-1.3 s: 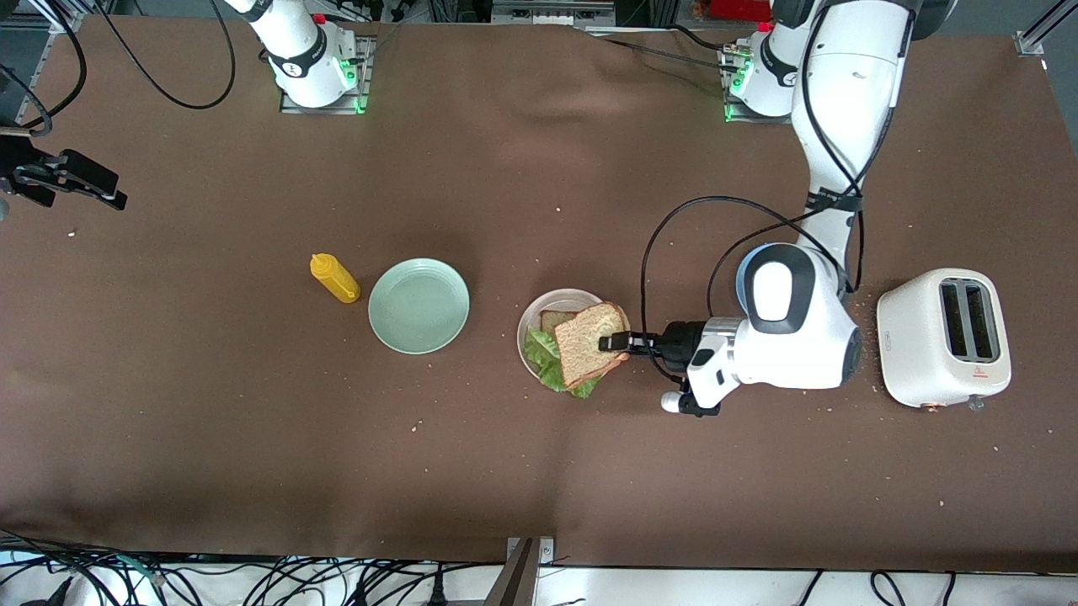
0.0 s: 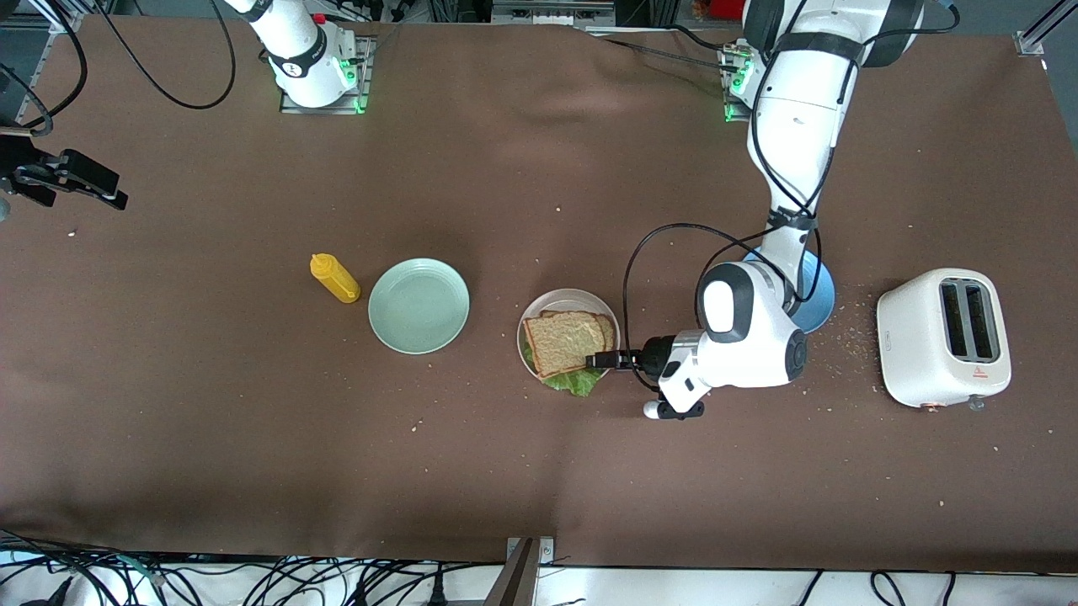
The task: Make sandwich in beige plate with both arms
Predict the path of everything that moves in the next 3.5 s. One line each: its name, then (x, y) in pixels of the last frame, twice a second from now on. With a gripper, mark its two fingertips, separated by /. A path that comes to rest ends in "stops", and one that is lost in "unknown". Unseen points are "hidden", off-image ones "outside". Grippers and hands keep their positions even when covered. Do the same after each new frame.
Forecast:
robot's left gripper: (586, 362)/(611, 363) (644, 385)/(681, 387) (733, 380)/(776, 381) (791, 373)/(840, 374) (866, 330)/(923, 332) (902, 295)/(967, 297) (924, 257)/(995, 258) (941, 203)/(1014, 205)

